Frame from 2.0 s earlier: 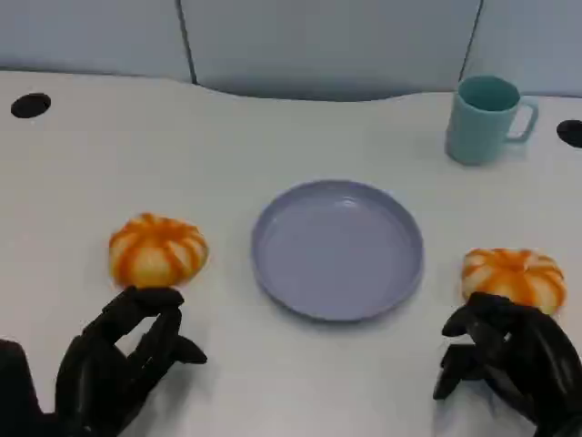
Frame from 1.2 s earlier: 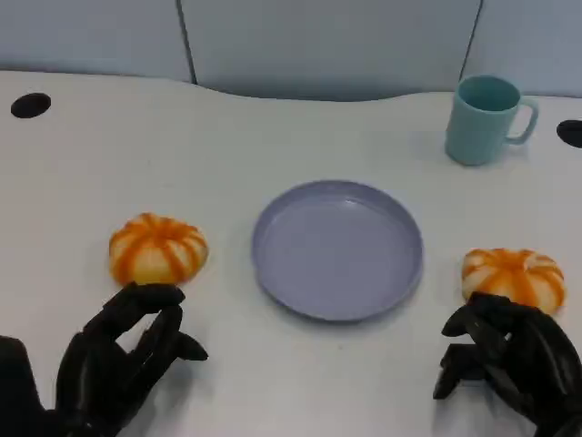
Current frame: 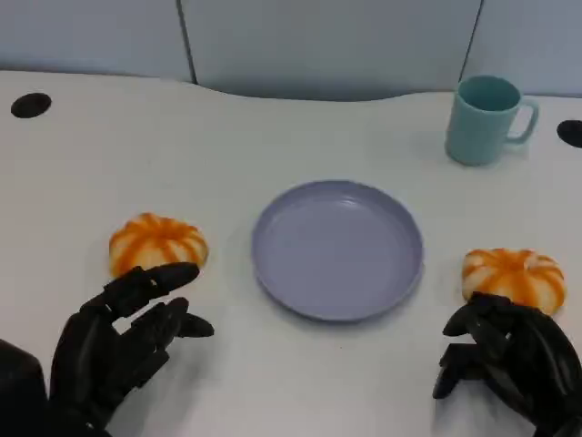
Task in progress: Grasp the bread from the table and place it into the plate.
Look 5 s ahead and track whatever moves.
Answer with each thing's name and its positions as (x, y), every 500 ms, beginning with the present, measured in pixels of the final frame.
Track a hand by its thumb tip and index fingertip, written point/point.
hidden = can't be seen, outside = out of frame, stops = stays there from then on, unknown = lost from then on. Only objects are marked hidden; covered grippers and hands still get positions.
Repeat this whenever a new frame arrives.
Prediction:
left robot hand: (211, 330)/(195, 269) (203, 330)/(202, 241) (190, 336)/(209, 218) (176, 311)/(203, 199) (162, 292)/(188, 200) (154, 283)/(176, 214) (153, 281)/(177, 223) (155, 280)/(180, 226) (155, 280)/(180, 227) (156, 280)/(181, 229) (154, 274)/(181, 226)
right robot hand: (436, 395)/(447, 331) (434, 394)/(443, 331) (433, 395)/(442, 332) (431, 394)/(439, 331) (431, 396)/(438, 333) (431, 400)/(439, 336) (432, 404)/(440, 339) (435, 409)/(445, 343) (442, 413)/(453, 348) (449, 419)/(461, 354) (448, 422)/(460, 356)

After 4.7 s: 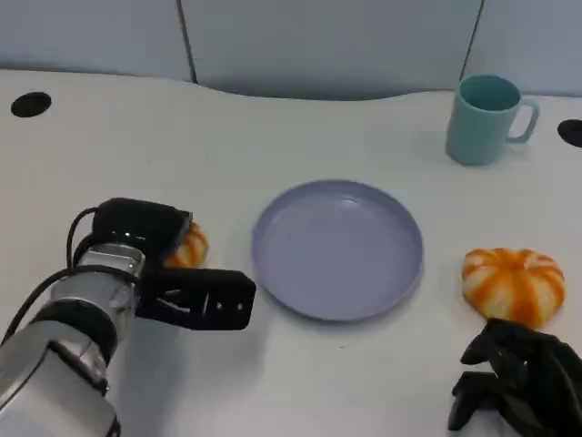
orange striped bread roll: (159, 249) (157, 241) (155, 234) (161, 218) (217, 191) (288, 200) (323, 214) (330, 223) (323, 232) (316, 240) (315, 242)
left robot hand: (156, 278)/(183, 229) (154, 271)/(180, 224) (152, 264)/(177, 218) (159, 249)/(183, 204) (216, 225)/(238, 180) (283, 234)/(310, 189) (315, 247)/(346, 202) (321, 256)/(354, 212) (311, 257)/(360, 191) (300, 257)/(365, 169) (291, 243)/(333, 163)
right robot hand: (452, 427)/(465, 361) (445, 419)/(457, 353) (438, 411)/(448, 346) (432, 403)/(442, 339) (434, 404)/(443, 340) (436, 408)/(444, 344) (434, 413)/(441, 348) (430, 419)/(438, 353) (428, 418)/(437, 352) stops

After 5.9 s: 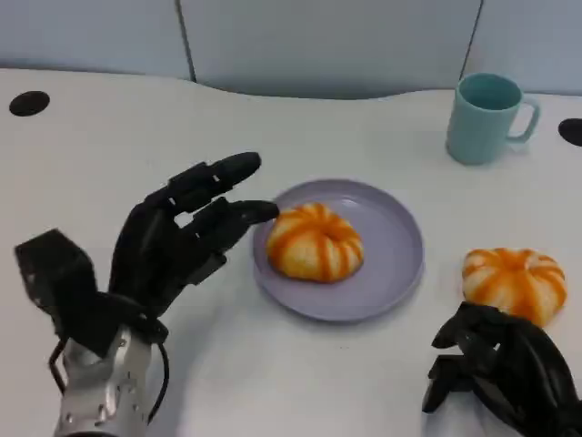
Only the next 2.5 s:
left robot hand: (275, 211)/(256, 160) (255, 262)/(233, 207) (236, 313)/(210, 253) (221, 354)/(192, 291) (223, 355)/(195, 292) (224, 355)/(197, 293)
right robot hand: (426, 409)/(436, 343) (426, 408)/(436, 343) (426, 408)/(436, 343) (428, 408)/(437, 343) (433, 406)/(442, 342) (439, 405)/(447, 342)

